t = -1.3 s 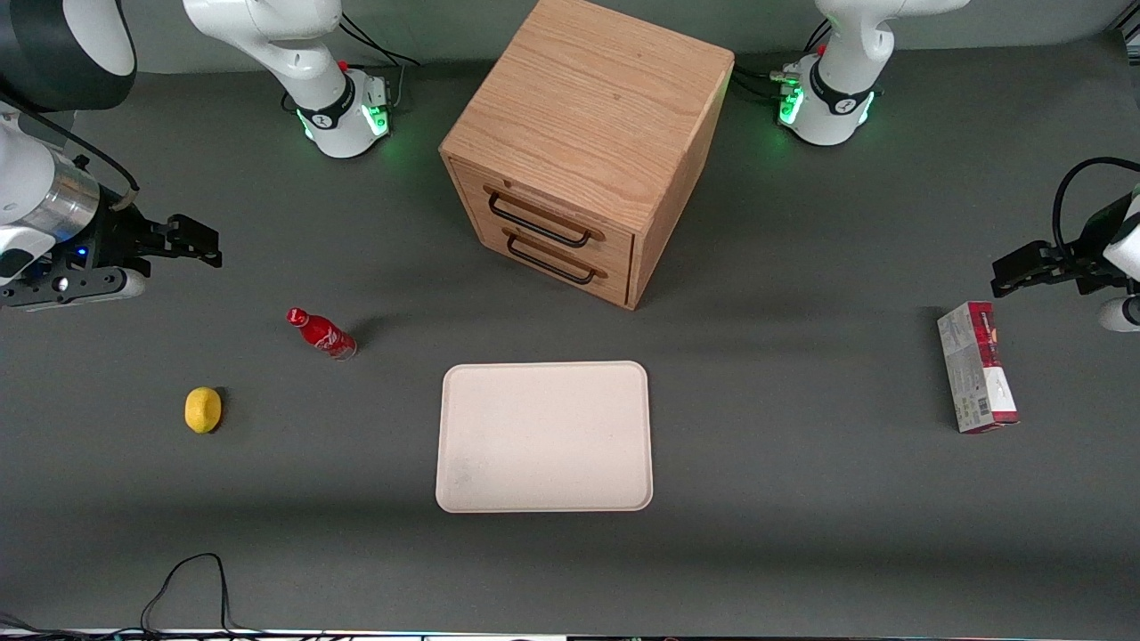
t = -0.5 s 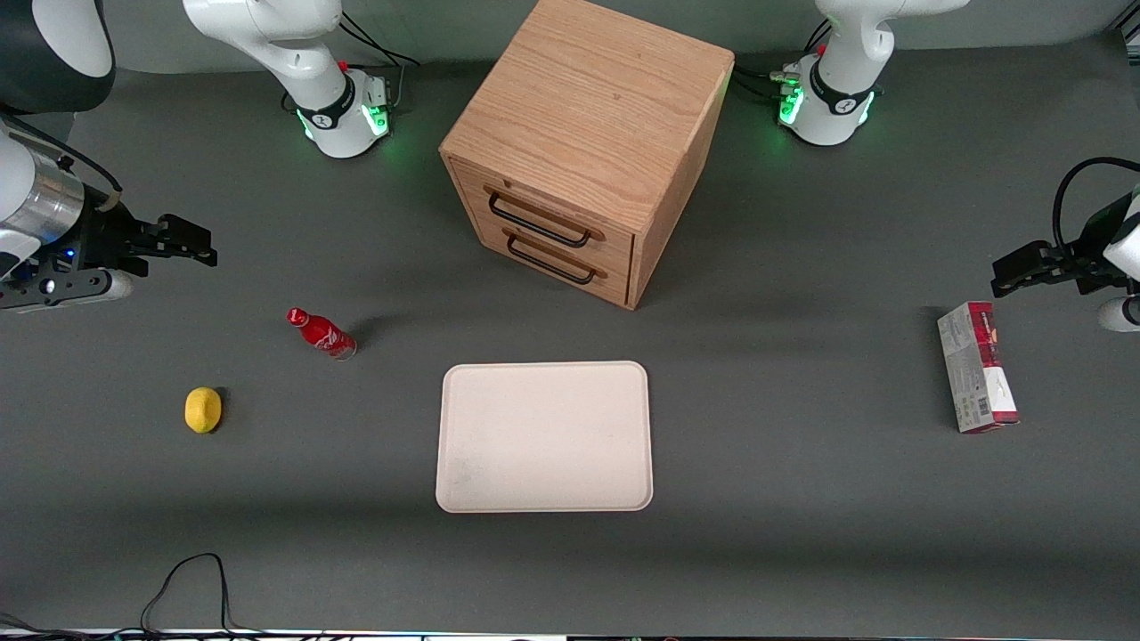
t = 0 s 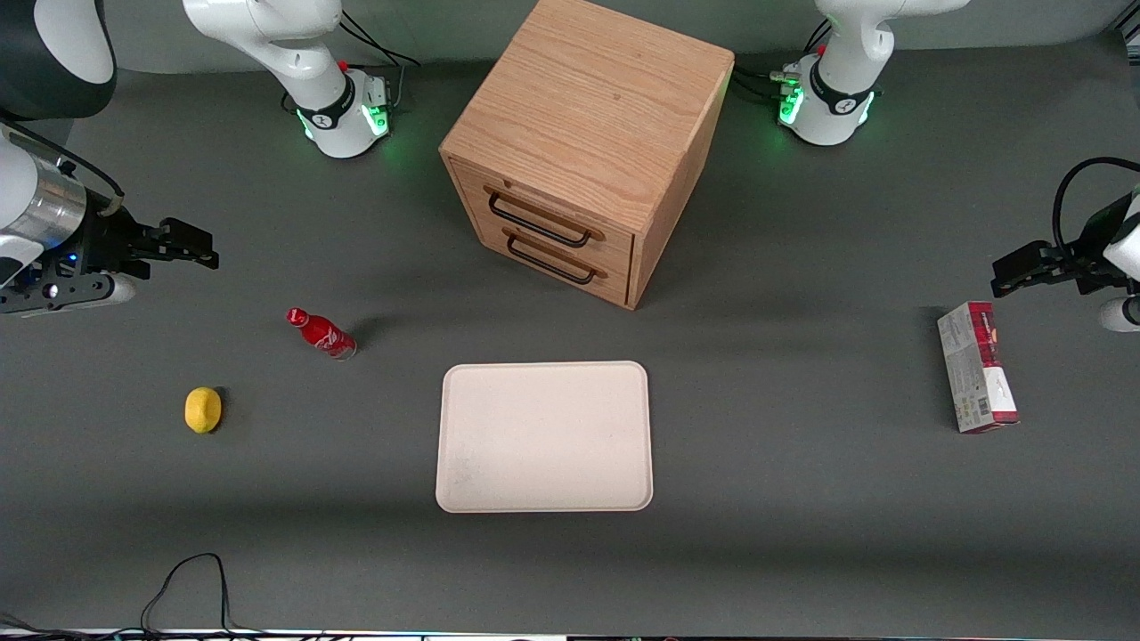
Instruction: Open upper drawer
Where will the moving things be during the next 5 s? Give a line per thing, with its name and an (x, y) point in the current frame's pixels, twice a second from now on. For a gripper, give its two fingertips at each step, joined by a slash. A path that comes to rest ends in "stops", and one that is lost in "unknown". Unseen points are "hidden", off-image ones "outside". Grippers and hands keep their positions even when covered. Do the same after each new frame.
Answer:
gripper: (152, 272)/(215, 263) (179, 278)/(240, 265) (302, 281)/(362, 260) (399, 265)/(451, 226) (453, 283)/(492, 236) (500, 287)/(534, 238) (507, 279)/(536, 229) (506, 278)/(532, 228) (515, 273)/(541, 225) (514, 278)/(540, 229) (502, 286)/(528, 237)

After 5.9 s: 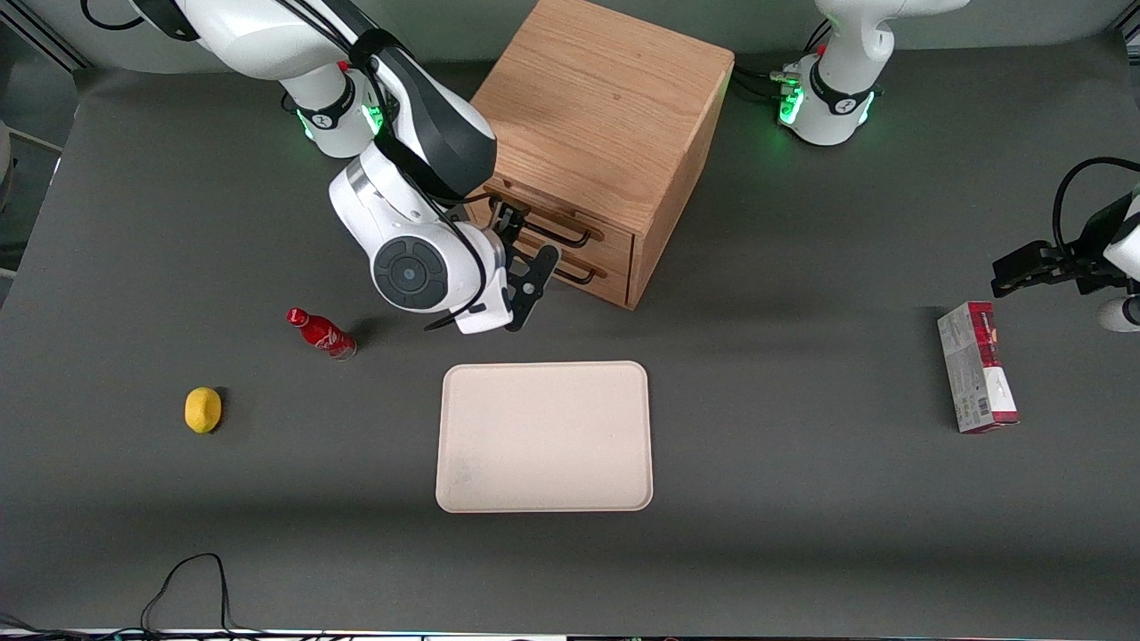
upper wooden drawer with black handle: (575, 155) (575, 155) (575, 157) (574, 158) (567, 171) (563, 179) (558, 188) (552, 200) (544, 214) (537, 226) (530, 237)
gripper: (496, 272)/(521, 223) (506, 268)/(530, 219) (520, 275)/(543, 226) (520, 280)/(542, 231) (512, 300)/(534, 251) (506, 309)/(527, 258) (497, 316)/(520, 266) (486, 327)/(508, 276) (476, 348)/(500, 298) (471, 364)/(495, 314) (464, 375)/(489, 326)

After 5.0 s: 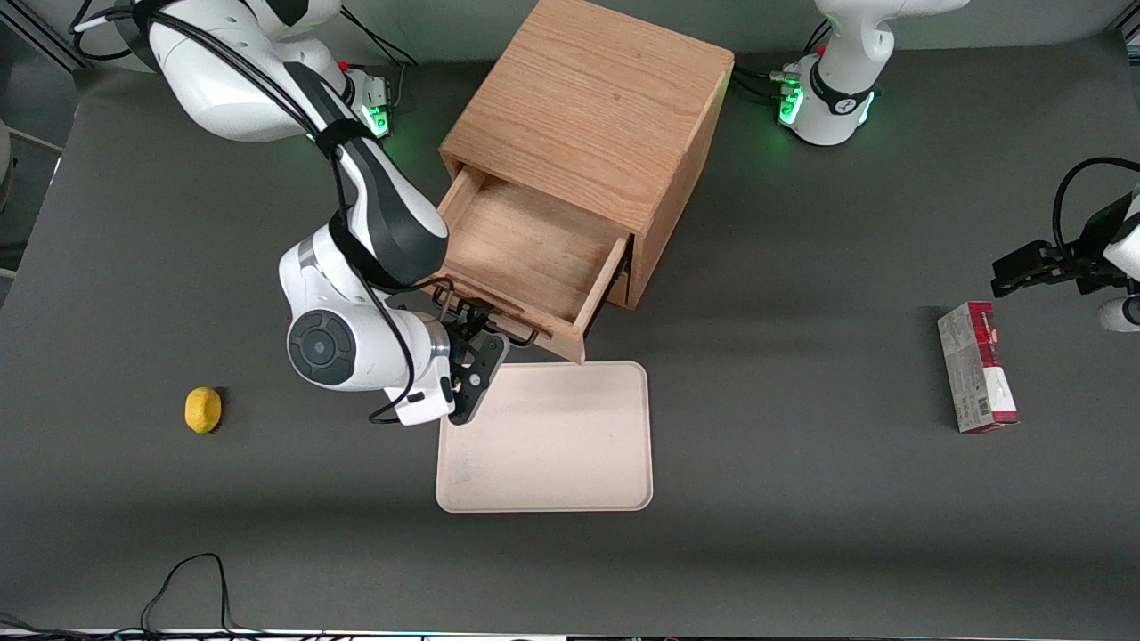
upper wooden drawer with black handle: (531, 235) (525, 247) (520, 257) (512, 271) (504, 282) stops
gripper: (464, 375)/(490, 325) (452, 385)/(479, 335) (441, 395)/(469, 346) (430, 407)/(460, 358) (409, 421)/(441, 373) (411, 423)/(443, 376) (416, 429)/(449, 382) (403, 431)/(439, 384) (318, 406)/(358, 358) (238, 331)/(292, 299) (186, 288)/(245, 270)

